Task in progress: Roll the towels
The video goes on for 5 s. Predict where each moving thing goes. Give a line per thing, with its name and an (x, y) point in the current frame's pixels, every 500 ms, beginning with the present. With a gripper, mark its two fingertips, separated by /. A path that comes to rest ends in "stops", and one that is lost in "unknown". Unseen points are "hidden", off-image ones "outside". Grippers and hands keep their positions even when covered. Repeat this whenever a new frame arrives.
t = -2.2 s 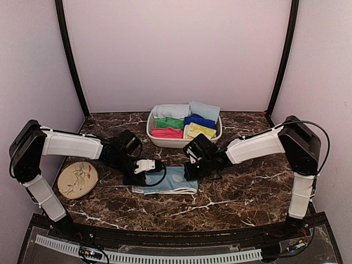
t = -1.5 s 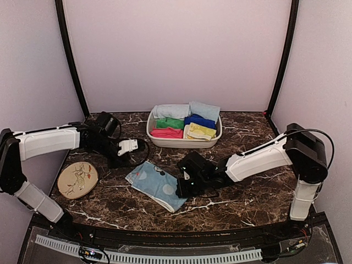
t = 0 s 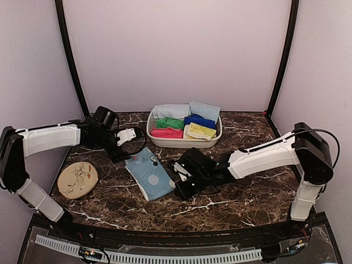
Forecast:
light blue patterned towel: (149, 174) (149, 175) (146, 177) stops
robot's left gripper: (126, 143)/(131, 158) (150, 187)/(149, 201) (143, 198)/(141, 208) (133, 199)/(131, 210) (130, 201)/(129, 202) (130, 202)/(130, 202) (129, 201)/(129, 203) (122, 183)/(121, 196) (126, 188)/(123, 201) (133, 193)/(132, 202) (133, 194)/(133, 196)
robot's right gripper: (176, 193)/(176, 193) (172, 184)/(172, 184) (166, 198)/(166, 198) (180, 191)/(186, 183) (168, 201)/(170, 188) (154, 214)/(151, 203) (148, 203)/(147, 197) (149, 202)/(149, 202) (150, 200)/(150, 200) (149, 197)/(149, 197) (148, 196)/(148, 196)

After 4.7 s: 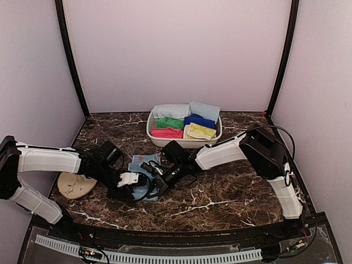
robot's left gripper: (134, 194)/(133, 199) (133, 191)/(133, 191) (134, 192)/(134, 193) (134, 192)/(134, 193) (134, 192)/(134, 192) (130, 187)/(130, 192) (121, 172)/(121, 180) (131, 189)/(130, 198) (134, 193)/(134, 194) (133, 193)/(133, 194) (133, 198)/(133, 199)
robot's right gripper: (148, 197)/(148, 197) (151, 194)/(155, 192) (169, 171)/(186, 156) (160, 208)/(159, 189) (148, 204)/(146, 191) (147, 194)/(147, 192) (147, 193)/(147, 192) (149, 195)/(149, 195) (149, 193)/(153, 191) (167, 195)/(176, 173) (151, 212)/(150, 187)

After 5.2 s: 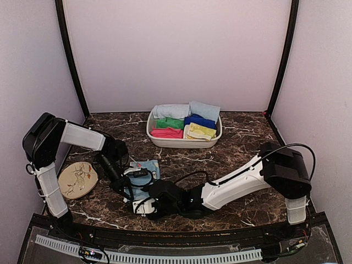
robot's left gripper: (132, 199)/(132, 199) (132, 198)/(132, 198) (126, 176)/(126, 182) (128, 186)/(127, 194) (134, 193)/(134, 194) (134, 194)/(134, 195) (131, 197)/(131, 197) (132, 195)/(132, 195) (129, 192)/(130, 194) (119, 175)/(120, 188) (129, 183)/(126, 197)
robot's right gripper: (145, 208)/(143, 189) (145, 201)/(145, 194) (144, 195)/(145, 193) (145, 198)/(145, 198) (144, 196)/(146, 196) (156, 178)/(171, 170) (173, 177)/(188, 157) (149, 209)/(147, 194) (145, 193)/(145, 190) (144, 192)/(144, 190) (142, 192)/(142, 192)

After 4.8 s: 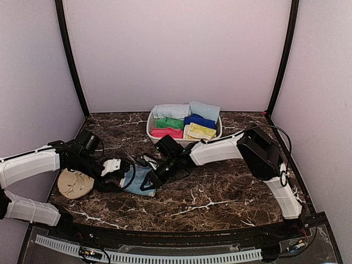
light blue patterned towel: (140, 181) (140, 186) (140, 188) (139, 189) (139, 188) stops
robot's left gripper: (124, 177)/(122, 191) (132, 190)/(131, 195) (133, 193)/(132, 194) (132, 195)/(131, 195) (132, 194)/(132, 194) (132, 192)/(131, 194) (119, 175)/(118, 183) (123, 183)/(121, 194) (131, 185)/(130, 191) (134, 187)/(133, 189) (133, 185)/(133, 186)
robot's right gripper: (142, 190)/(143, 190) (141, 193)/(142, 193) (150, 178)/(163, 172) (174, 163)/(191, 148) (149, 213)/(147, 194) (143, 197)/(143, 189) (141, 193)/(141, 191) (138, 190)/(139, 189) (139, 191)/(139, 191) (159, 182)/(166, 176) (163, 178)/(176, 155)

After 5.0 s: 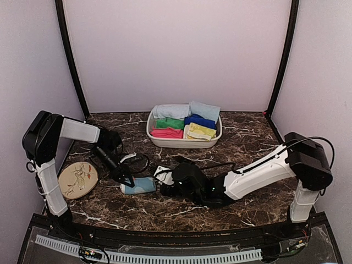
light blue patterned towel: (138, 186) (138, 188) (138, 186) (136, 183) (137, 179) (139, 180) (142, 181) (149, 180) (150, 154) (153, 118) (164, 115)
robot's left gripper: (133, 185)/(133, 186) (133, 188)/(133, 189) (133, 187)/(133, 188) (118, 169)/(118, 175) (119, 172)/(118, 185) (135, 169)/(133, 184) (140, 171)/(137, 183) (147, 164)/(144, 179) (145, 171)/(144, 174) (139, 111)/(140, 115) (162, 116)/(162, 119)
robot's right gripper: (162, 180)/(174, 158) (146, 200)/(149, 178) (140, 198)/(140, 182) (136, 187)/(137, 181) (136, 182)/(138, 178) (138, 179)/(140, 178) (140, 179)/(142, 178) (148, 175)/(149, 174) (146, 172)/(148, 171) (200, 94)/(210, 92) (224, 115)/(235, 113)

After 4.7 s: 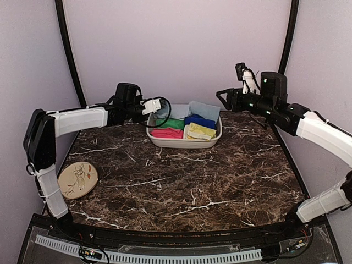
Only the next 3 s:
light blue patterned towel: (162, 111) (165, 117) (168, 122) (166, 122) stops
robot's left gripper: (148, 105)/(149, 109) (163, 118)/(163, 128) (164, 114)/(163, 133) (157, 101)/(159, 121) (92, 113)/(108, 124) (89, 146)/(106, 151) (85, 143)/(103, 147)
robot's right gripper: (217, 94)/(228, 93) (226, 117)/(237, 115) (228, 115)/(240, 113) (225, 116)/(245, 113) (253, 130)/(275, 132) (274, 147)/(296, 150) (268, 140)/(288, 142)

